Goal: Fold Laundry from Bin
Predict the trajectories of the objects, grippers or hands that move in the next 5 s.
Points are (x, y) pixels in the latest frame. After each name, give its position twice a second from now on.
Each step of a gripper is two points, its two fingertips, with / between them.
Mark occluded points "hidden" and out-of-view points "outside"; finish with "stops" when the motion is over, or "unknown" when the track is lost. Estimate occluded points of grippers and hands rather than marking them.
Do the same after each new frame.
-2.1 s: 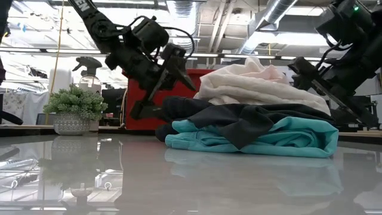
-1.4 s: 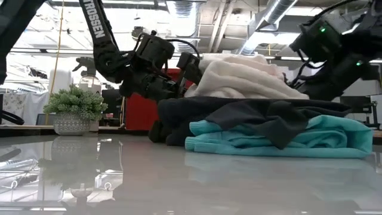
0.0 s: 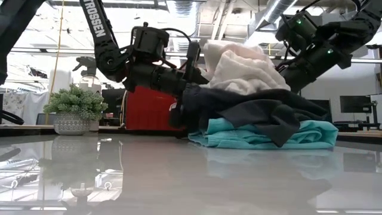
stack of folded clothes: (255, 103) (255, 106) (254, 108) (253, 109) (256, 108) (262, 108) (255, 99) (240, 86) (227, 59) (213, 39) (195, 53)
robot's left gripper: (224, 96)/(225, 92) (216, 118)/(224, 95) (192, 125)/(208, 90) (182, 136)/(207, 110) (197, 154)/(221, 125) (215, 137)/(223, 125) (225, 119)/(228, 114) (216, 89)/(219, 85) (209, 53)/(210, 48) (204, 20)/(205, 16) (180, 41)/(182, 38)
robot's right gripper: (246, 111)/(250, 116) (250, 117)/(255, 122) (251, 118)/(255, 123) (251, 118)/(255, 123) (251, 119)/(256, 124) (251, 118)/(256, 124) (246, 112)/(250, 117) (230, 87)/(234, 93) (216, 43)/(219, 48) (206, 6)/(207, 12) (184, 23)/(185, 28)

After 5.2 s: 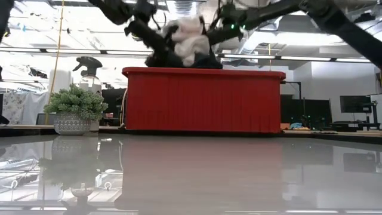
robot's left gripper: (178, 58)/(180, 56) (178, 104)/(180, 101) (178, 111)/(185, 103) (176, 111)/(184, 101) (173, 103)/(180, 94) (169, 96)/(178, 88) (172, 80)/(181, 72) (176, 78)/(185, 70) (189, 77)/(196, 69) (187, 98)/(188, 97) (190, 105)/(190, 105)
robot's right gripper: (182, 39)/(183, 43) (187, 85)/(189, 89) (199, 91)/(205, 100) (210, 89)/(217, 100) (209, 70)/(214, 82) (194, 67)/(199, 80) (189, 63)/(192, 76) (193, 89)/(193, 89) (194, 107)/(194, 108) (197, 108)/(197, 108) (196, 103)/(196, 104)

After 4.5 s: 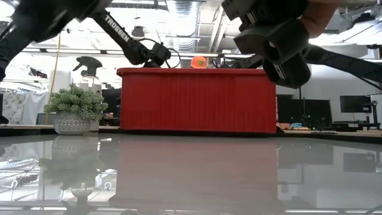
robot's left gripper: (187, 98)/(188, 97) (190, 105)/(190, 105) (188, 89)/(188, 89) (189, 45)/(189, 45) outside outside outside outside outside (99, 18)/(99, 18) (102, 33)/(102, 33)
robot's right gripper: (197, 108)/(197, 108) (196, 103)/(196, 104) (206, 80)/(206, 80) (221, 39)/(221, 39) outside outside outside outside (311, 9)/(309, 12) (302, 36)/(300, 39) (301, 50)/(299, 52)

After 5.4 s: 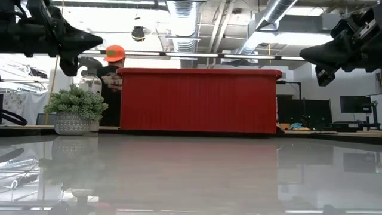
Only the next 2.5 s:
robot's left gripper: (102, 39)/(102, 39) (101, 58)/(101, 58) stops

